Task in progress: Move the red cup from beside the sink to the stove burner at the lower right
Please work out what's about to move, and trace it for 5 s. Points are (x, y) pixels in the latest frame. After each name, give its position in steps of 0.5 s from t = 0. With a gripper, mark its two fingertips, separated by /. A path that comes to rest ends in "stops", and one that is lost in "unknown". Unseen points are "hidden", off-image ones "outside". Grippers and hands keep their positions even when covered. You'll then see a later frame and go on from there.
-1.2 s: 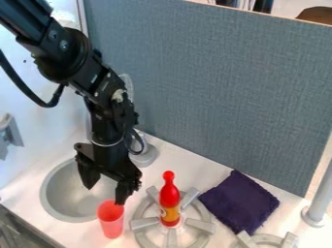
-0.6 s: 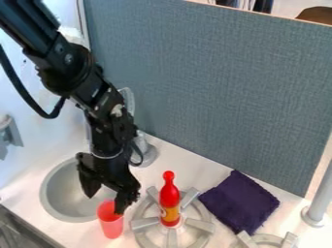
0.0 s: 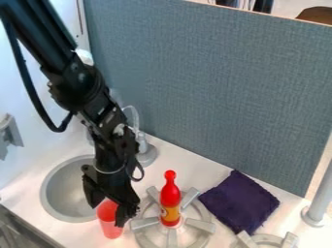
red plastic cup: (111, 218) (111, 218) (111, 218) (112, 219) (116, 219) (109, 212) (147, 222) (202, 245) (237, 241) (252, 237) hidden
black robot gripper: (93, 207)/(119, 226) (98, 212)/(123, 231) (102, 216)/(127, 235) (108, 218)/(130, 235) (119, 226)/(124, 230) (112, 217)/(117, 222) (150, 226)/(155, 229) (205, 246)/(211, 246) (240, 246)/(245, 246) (256, 246)/(262, 246) outside

